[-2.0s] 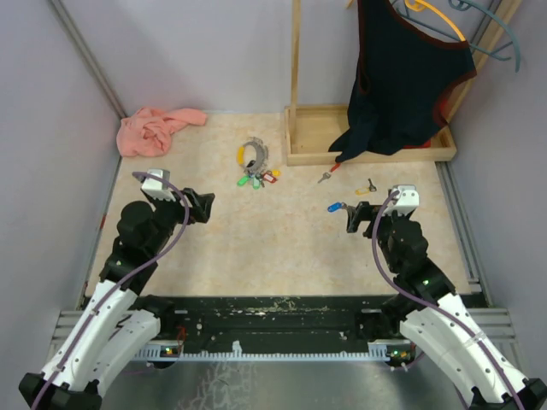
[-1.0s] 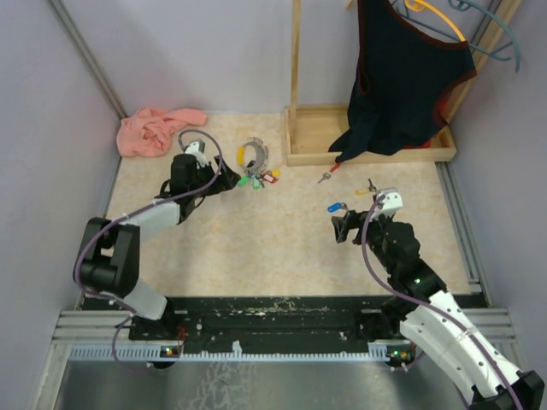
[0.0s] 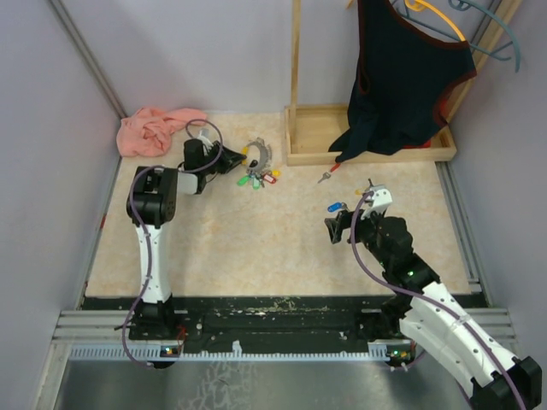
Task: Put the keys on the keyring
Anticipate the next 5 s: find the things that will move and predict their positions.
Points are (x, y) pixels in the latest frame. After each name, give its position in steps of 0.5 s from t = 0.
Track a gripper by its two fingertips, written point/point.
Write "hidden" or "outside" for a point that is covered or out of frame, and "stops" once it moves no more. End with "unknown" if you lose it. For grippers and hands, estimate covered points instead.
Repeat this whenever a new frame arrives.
large keyring with yellow handle and tagged keys: (258, 163) (258, 179) (272, 201) (273, 207) (277, 215) stops
robot's left gripper: (243, 159)/(245, 157) (243, 173)/(243, 173) (258, 192)/(258, 192) (260, 200)/(260, 200) (265, 209)/(265, 209) stops
robot's right gripper: (327, 218)/(355, 211) (321, 221)/(348, 212) (306, 228)/(327, 217) (294, 227)/(309, 215) (287, 231)/(293, 222) (285, 229)/(288, 225) (284, 232)/(286, 228) (282, 232)/(286, 225) (281, 229)/(287, 222) (283, 226)/(286, 221) (280, 230)/(284, 224)

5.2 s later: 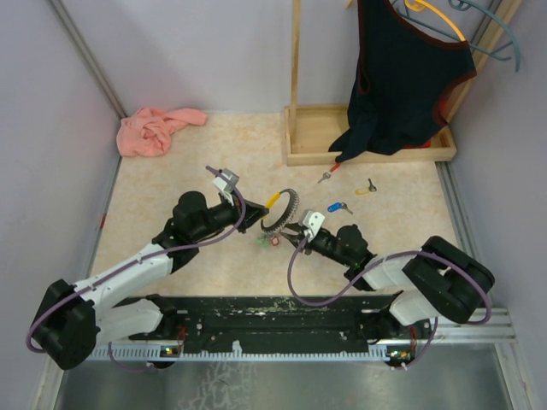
large keyring with yellow handle and tagged keys: (279, 216) (279, 216) (279, 214) (279, 211) (279, 211) (279, 212) (279, 211) (277, 213) (269, 222) (261, 239) (263, 250)
robot's left gripper: (268, 209)/(268, 209) (268, 210)/(268, 210) (268, 208)/(268, 208) (267, 204)/(267, 204) (267, 205)/(267, 205) (268, 205)/(268, 205) (268, 205)/(268, 205) (264, 203)/(264, 203) (253, 219)/(256, 220) (240, 239)/(251, 239) (239, 236)/(250, 242)
robot's right gripper: (281, 231)/(284, 225) (280, 232)/(283, 226) (280, 228)/(284, 223) (283, 232)/(286, 228) (284, 227)/(286, 224) (283, 228)/(286, 224) (281, 226)/(283, 223) (283, 223)/(284, 223) (284, 228)/(284, 228) (273, 237)/(274, 236) (271, 241)/(271, 240)

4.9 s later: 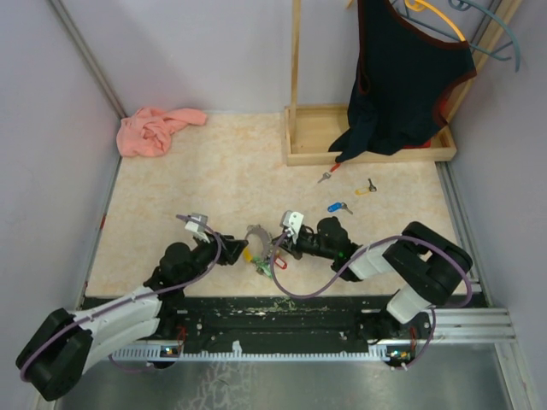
robot's left gripper: (235, 237)/(247, 241) (256, 240)/(263, 248) (267, 240)/(269, 243) (270, 245)/(270, 245) (273, 240)/(273, 240) (272, 245)/(272, 245) stops
robot's right gripper: (272, 241)/(272, 240) (270, 241)/(270, 240) (270, 242)/(270, 241) (270, 242)/(270, 242) (276, 238)/(277, 236) (279, 244)/(281, 235) (277, 250)/(279, 240) (279, 236)/(283, 227) (275, 246)/(277, 237) (273, 249)/(273, 242) (272, 250)/(273, 247)

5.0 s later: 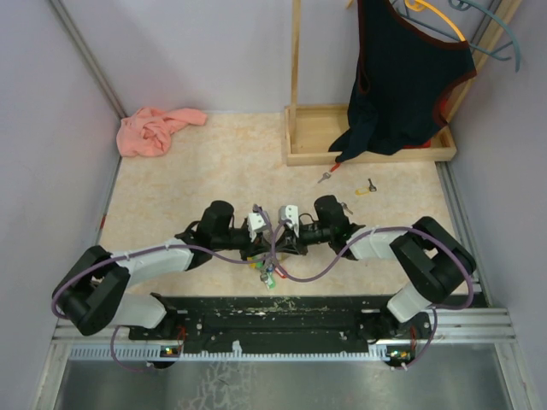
robot's left gripper: (273, 249)/(273, 249) (274, 250)/(274, 250) (262, 248)/(265, 254) (265, 241)/(267, 247) (267, 243)/(267, 243) (268, 243)/(268, 243) (268, 247)/(268, 247) (269, 248)/(269, 248) (269, 249)/(269, 249) (256, 241)/(259, 247) (259, 240)/(261, 247)

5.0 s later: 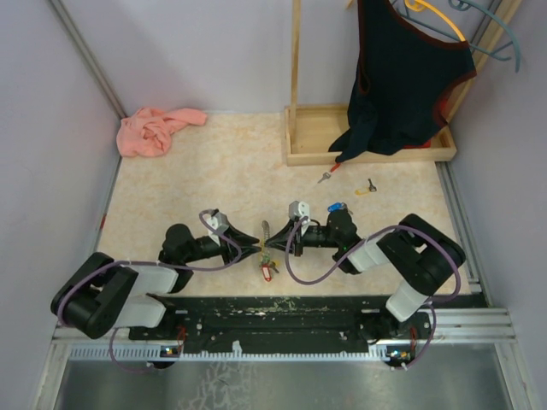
robot's left gripper: (259, 241)/(261, 248) (262, 244)/(262, 247) (263, 247)/(263, 247) (263, 242)/(263, 242) (266, 243)/(266, 243) (271, 245)/(271, 245) (270, 246)/(270, 246) (267, 243)/(267, 243) stops
robot's right gripper: (265, 242)/(265, 242) (264, 242)/(264, 241) (264, 245)/(264, 245) (270, 244)/(273, 226) (282, 233)/(299, 212) (288, 240)/(301, 221) (286, 247)/(292, 230) (309, 215)/(320, 209) (334, 203)/(341, 201) (335, 202)/(339, 202) (339, 202)/(340, 202)

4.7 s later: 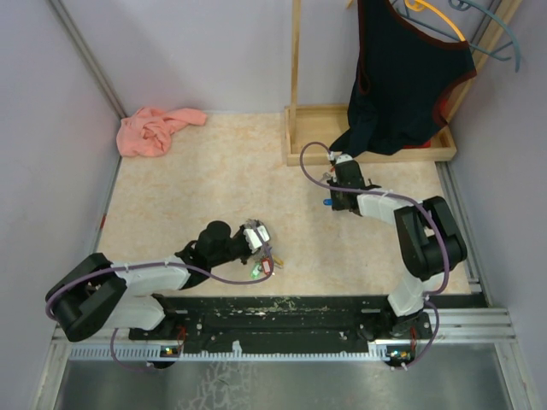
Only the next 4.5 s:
key with blue tag: (332, 202) (332, 211) (319, 227) (309, 241) stops
robot's right gripper: (336, 203)/(337, 203) (344, 201)/(344, 201) (320, 226)/(320, 226) (301, 231)/(311, 232) (303, 234)/(315, 231) (294, 235)/(299, 233) (306, 234)/(314, 231) (298, 240)/(305, 236) (300, 245)/(304, 241) (305, 243)/(305, 243)

